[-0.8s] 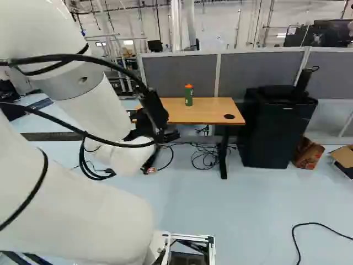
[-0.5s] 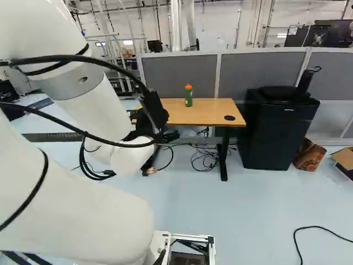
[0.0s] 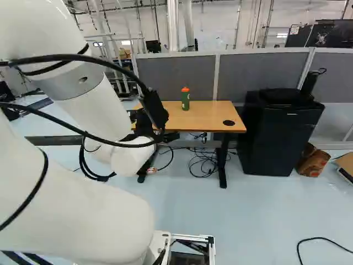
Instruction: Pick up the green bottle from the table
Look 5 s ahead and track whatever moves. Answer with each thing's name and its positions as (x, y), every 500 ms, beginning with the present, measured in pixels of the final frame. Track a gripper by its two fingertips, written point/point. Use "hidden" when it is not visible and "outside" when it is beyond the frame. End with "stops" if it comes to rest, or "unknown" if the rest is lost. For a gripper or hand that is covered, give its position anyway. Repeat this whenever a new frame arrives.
green bottle with orange cap: (185, 99) (181, 102) (179, 107) (176, 111) (173, 116) (170, 121) (168, 123) stops
black robot gripper: (143, 132)/(177, 132) (143, 132)/(177, 132) (143, 132)/(177, 132) (143, 132)/(177, 132) (143, 132)/(177, 132) (145, 131)/(178, 130) (149, 127)/(179, 126) (154, 122)/(180, 122) (158, 121)/(180, 121) (161, 119)/(178, 119) (159, 118)/(175, 118)

